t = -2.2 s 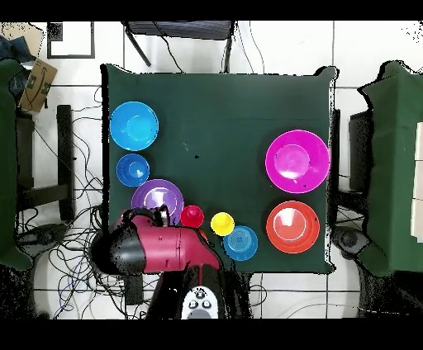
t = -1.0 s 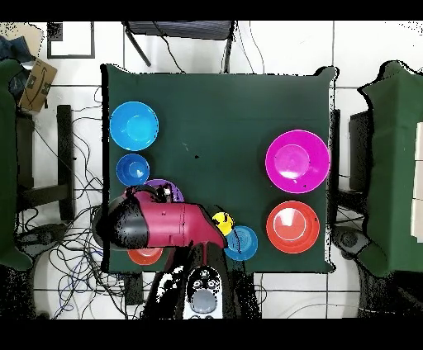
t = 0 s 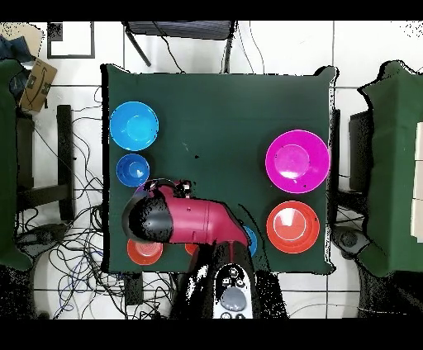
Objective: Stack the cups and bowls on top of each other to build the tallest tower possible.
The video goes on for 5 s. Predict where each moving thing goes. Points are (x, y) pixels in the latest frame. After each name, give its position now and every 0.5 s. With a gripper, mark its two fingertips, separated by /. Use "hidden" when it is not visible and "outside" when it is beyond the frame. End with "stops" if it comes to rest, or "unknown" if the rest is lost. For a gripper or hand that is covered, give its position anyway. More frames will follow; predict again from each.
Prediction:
gripper: (168, 180)/(183, 180) (171, 176)/(186, 177) (166, 176)/(181, 177) (175, 170)/(191, 171) (179, 167)/(195, 169) (190, 167)/(206, 169) (210, 176)/(226, 179) (214, 182)/(229, 183) (214, 192)/(228, 192) (217, 199)/(231, 199) (215, 201)/(229, 201)

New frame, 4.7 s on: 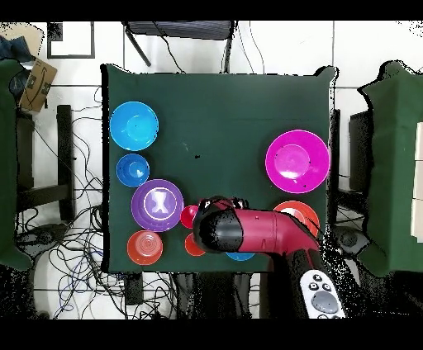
gripper: (216, 200)/(230, 200) (215, 205)/(229, 204) (216, 219)/(230, 217) (218, 226)/(231, 223) (219, 228)/(231, 225) (218, 233)/(230, 229) (220, 243)/(232, 238) (218, 252)/(230, 247) (214, 257)/(226, 252) (213, 258)/(225, 253) (217, 264)/(228, 259)

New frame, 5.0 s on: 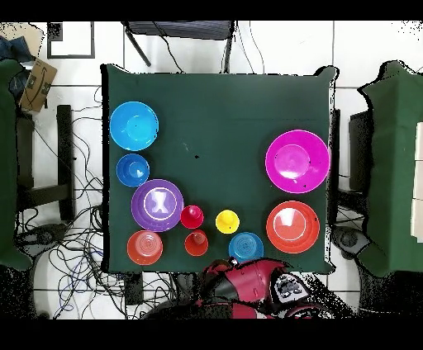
teal ribbed bowl: (246, 249) (246, 249) (246, 249) (246, 249) (246, 249) (246, 249) (247, 249) (247, 251) hidden (251, 258) (254, 256)
gripper: (217, 264)/(229, 259) (224, 272)/(236, 267) (227, 275)/(238, 270) (224, 268)/(236, 263) (223, 254)/(234, 250) (227, 247)/(238, 243) (229, 257)/(240, 253) (228, 265)/(239, 261) (233, 266)/(236, 265) (235, 264)/(236, 264) (236, 259)/(236, 259)

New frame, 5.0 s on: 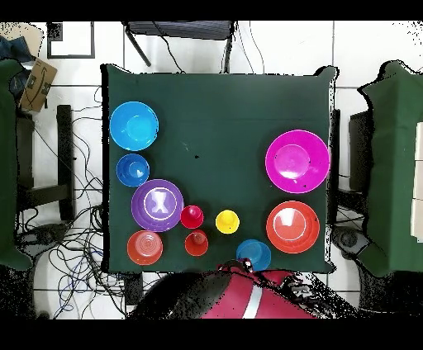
teal ribbed bowl: (254, 256) (254, 249) (246, 230) (233, 203) (225, 180) (225, 165) (226, 153) (228, 145) (229, 158) (227, 177) (219, 182)
gripper: (236, 259)/(236, 259) (236, 253)/(236, 253) (228, 234)/(228, 234) (211, 201)/(211, 201) (205, 176)/(205, 176) (209, 161)/(209, 161) (211, 146)/(211, 146) (216, 138)/(216, 138) (215, 152)/(215, 152) (214, 172)/(214, 172) (205, 177)/(205, 177)

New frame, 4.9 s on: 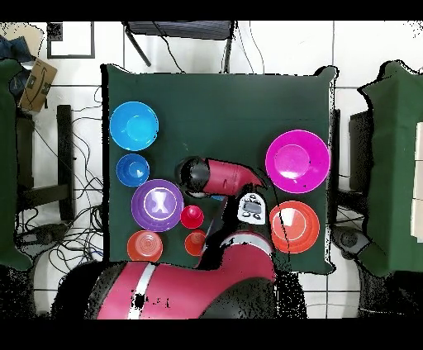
teal ribbed bowl: (221, 182) (212, 180) hidden hidden hidden hidden (227, 169) (227, 172) (229, 176) (229, 176) hidden
gripper: (208, 178)/(208, 178) (201, 176)/(201, 176) (203, 175)/(203, 175) (208, 170)/(208, 170) (209, 159)/(209, 159) (211, 157)/(211, 157) (215, 162)/(215, 162) (215, 168)/(215, 168) (215, 174)/(215, 174) (209, 175)/(220, 177) (206, 172)/(218, 175)

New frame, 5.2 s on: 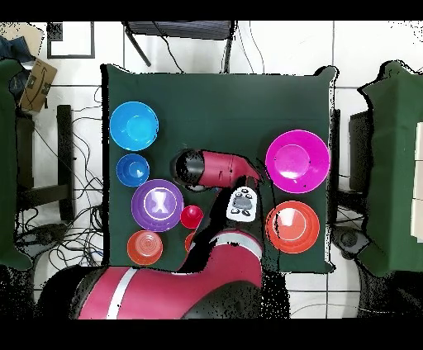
gripper: (204, 170)/(216, 172) (202, 170)/(214, 173) (211, 182)/(223, 185) (215, 197)/(227, 200) (211, 190)/(224, 194) (210, 191)/(223, 195) (211, 199)/(224, 203) (212, 202)/(224, 206) (213, 200)/(225, 205) (215, 202)/(227, 207) (221, 206)/(233, 211)

